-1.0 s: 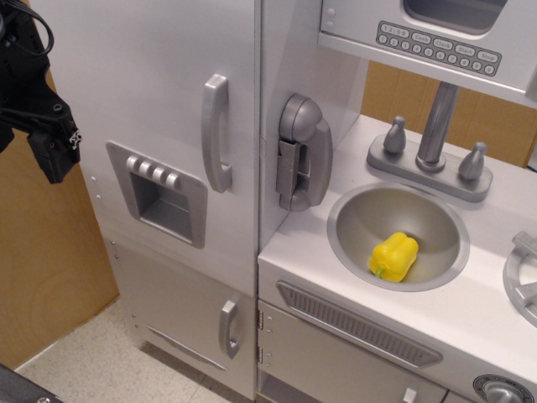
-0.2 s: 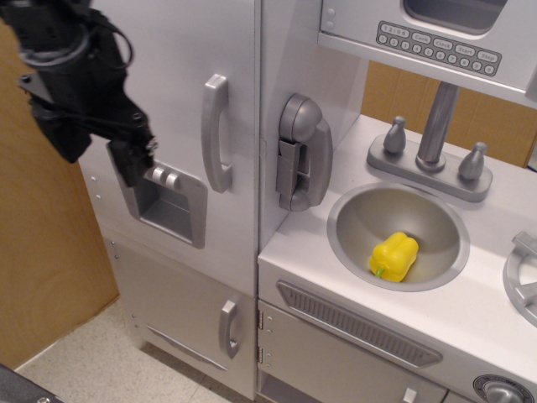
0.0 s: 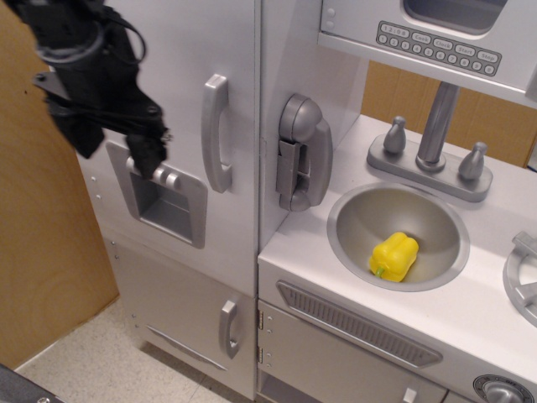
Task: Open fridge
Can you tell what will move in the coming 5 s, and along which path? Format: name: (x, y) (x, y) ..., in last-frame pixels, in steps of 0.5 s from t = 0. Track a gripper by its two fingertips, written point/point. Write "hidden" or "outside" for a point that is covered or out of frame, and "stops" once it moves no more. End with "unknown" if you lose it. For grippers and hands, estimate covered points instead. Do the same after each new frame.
silver fridge door with ice dispenser: (158, 130) (158, 130) (158, 130) (158, 130) (153, 133) (133, 142) (125, 146) (125, 146) (125, 146) (118, 149) (101, 156)
black two-finger gripper: (87, 157)/(148, 179) (141, 144)/(199, 165) (162, 122)/(220, 139) (183, 129)/(217, 140) (185, 139)/(203, 149) (135, 183)/(168, 206) (102, 228)/(161, 273) (180, 221)/(240, 256) (248, 199)/(310, 227) (209, 180)/(270, 207) (158, 175)/(217, 203)

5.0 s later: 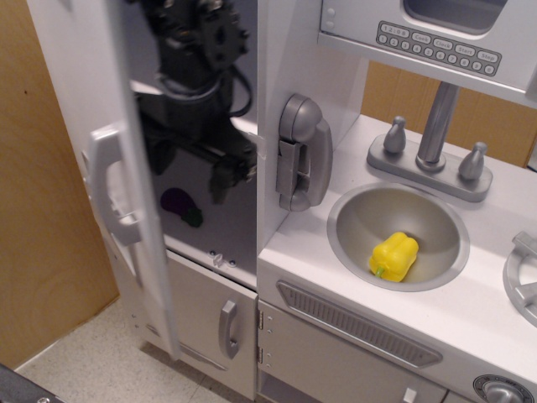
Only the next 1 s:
silver fridge door with ice dispenser: (101, 156) (55, 190) (34, 197)
black two-finger gripper: (158, 175)/(217, 203) (53, 177)/(112, 207) (0, 153)/(55, 179)

